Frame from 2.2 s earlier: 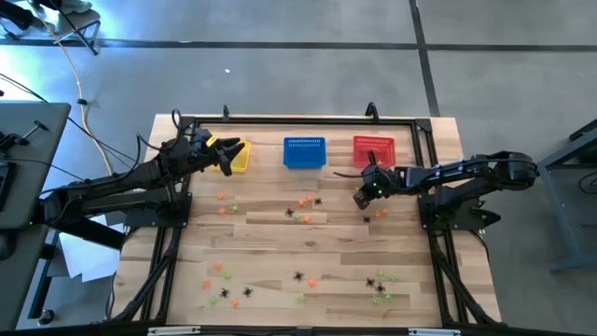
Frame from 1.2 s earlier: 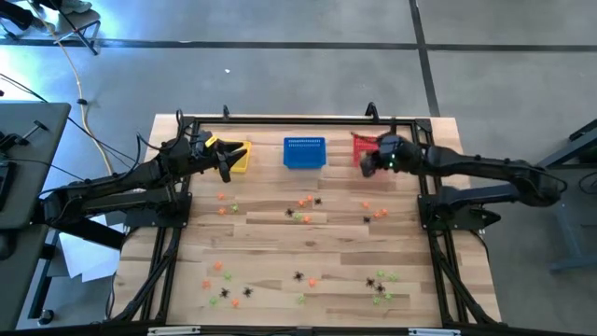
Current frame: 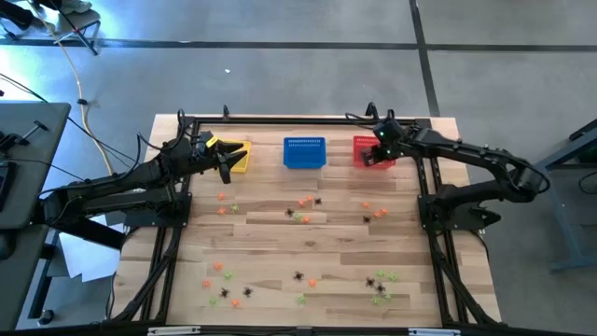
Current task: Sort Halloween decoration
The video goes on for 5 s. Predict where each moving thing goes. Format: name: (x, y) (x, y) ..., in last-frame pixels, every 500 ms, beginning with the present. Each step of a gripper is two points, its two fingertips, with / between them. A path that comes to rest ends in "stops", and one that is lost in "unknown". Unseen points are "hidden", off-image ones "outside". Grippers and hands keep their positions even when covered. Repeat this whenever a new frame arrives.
orange toy spider: (365, 204) hidden hidden hidden hidden hidden hidden hidden hidden hidden (302, 161)
robot's right gripper: (370, 155)/(375, 153) (363, 187)/(367, 185) (365, 201)/(370, 199) (363, 207)/(372, 204) (363, 208)/(372, 205) (369, 206)/(370, 206) (358, 202)/(358, 202) (326, 163)/(326, 163) (313, 156)/(313, 156) (307, 156)/(307, 156) (306, 157)/(310, 154)

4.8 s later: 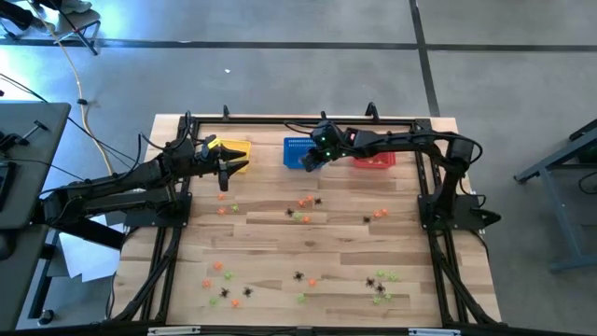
green toy spider: (235, 208) (235, 208) (235, 208) (235, 208) hidden hidden hidden hidden hidden hidden (295, 220)
robot's left gripper: (246, 155)/(249, 161) (247, 160)/(248, 167) (238, 192)/(240, 197) (233, 205)/(235, 208) (233, 204)/(234, 208) (231, 205)/(233, 213) (234, 204)/(235, 213) (235, 211)/(235, 211) (254, 208)/(254, 208) (295, 211)/(295, 211) (295, 222)/(295, 222)
robot's right gripper: (305, 157)/(309, 155) (319, 167)/(323, 164) (340, 192)/(343, 189) (350, 198)/(354, 195) (353, 204)/(357, 201) (355, 204)/(359, 200) (355, 203)/(359, 200) (355, 202)/(359, 199) (355, 200)/(358, 196) (346, 184)/(350, 180) (337, 173)/(341, 169)

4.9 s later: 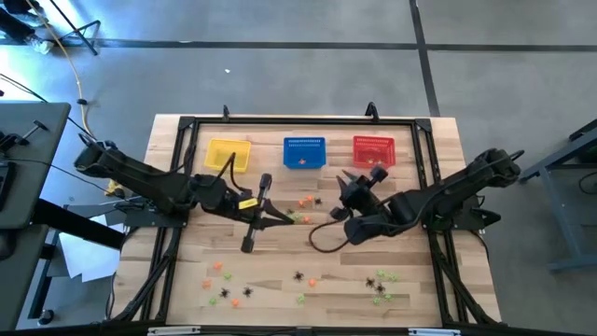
green toy spider: (295, 222) (295, 212) (297, 199) (298, 191) (298, 189) (300, 181) (301, 181) (302, 181) stops
robot's left gripper: (295, 222)/(295, 222) (294, 211)/(294, 211) (298, 193)/(298, 193) (298, 192)/(298, 192) (298, 188)/(298, 188) (299, 182)/(299, 182) (302, 183)/(302, 183) (304, 181)/(304, 181) (304, 181)/(304, 181) (304, 183)/(304, 183) (305, 177)/(305, 177)
robot's right gripper: (337, 175)/(342, 170) (340, 163)/(345, 159) (303, 171)/(307, 166) (305, 177)/(308, 171) (315, 174)/(317, 167) (310, 177)/(311, 169) (308, 180)/(310, 173) (308, 187)/(309, 176) (304, 182)/(305, 170) (298, 180)/(299, 167) (297, 188)/(298, 175)

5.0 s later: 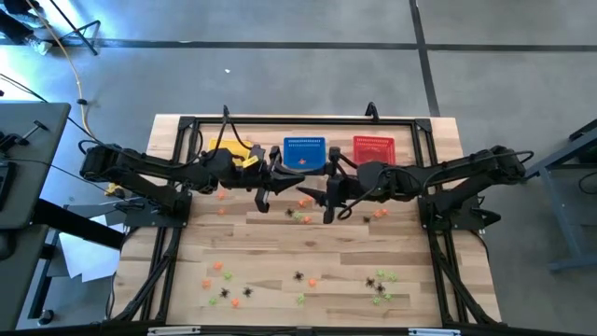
green toy spider: (305, 178) (305, 179) (304, 179) (311, 170) hidden hidden hidden hidden (366, 161) stops
robot's left gripper: (305, 177)/(305, 177) (305, 177)/(305, 177) (304, 178)/(304, 179) (304, 177)/(302, 184) (287, 186)/(286, 192) (259, 174)/(260, 179) (254, 173)/(255, 179) (249, 168)/(251, 173) (232, 175)/(235, 180) (219, 199)/(222, 204) (218, 206)/(220, 211)
robot's right gripper: (297, 188)/(298, 175) (297, 184)/(298, 177) (297, 178)/(297, 178) (309, 162)/(309, 162) (376, 139)/(376, 139) (375, 147)/(375, 147) (373, 147)/(377, 145) (371, 149)/(379, 146) (368, 193)/(374, 190) (371, 207)/(377, 204) (371, 205)/(376, 202)

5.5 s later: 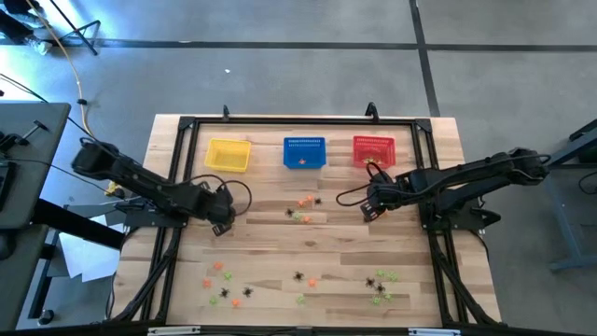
orange toy spider: hidden hidden hidden hidden hidden hidden hidden hidden hidden (291, 177) (296, 153)
robot's left gripper: (218, 206)/(221, 211) (221, 210)/(221, 211) (235, 212)/(235, 212) (235, 214)/(235, 214) (229, 209)/(231, 216) (224, 206)/(227, 213) (226, 212)/(226, 212) (234, 214)/(234, 214) (250, 204)/(250, 204) (287, 191)/(287, 191) (295, 147)/(295, 147)

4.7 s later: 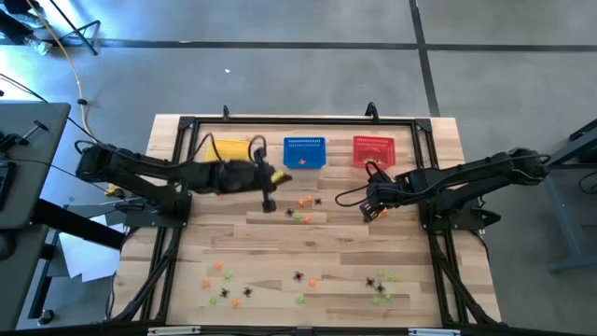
orange toy spider: (291, 177) (298, 137) (303, 144) (303, 151) stops
robot's left gripper: (292, 175)/(292, 175) (299, 137)/(299, 137) (302, 146)/(302, 146) (301, 150)/(301, 150) (300, 148)/(302, 152) (295, 149)/(298, 155) (263, 161)/(265, 166) (221, 185)/(224, 190) (216, 193)/(219, 197) stops

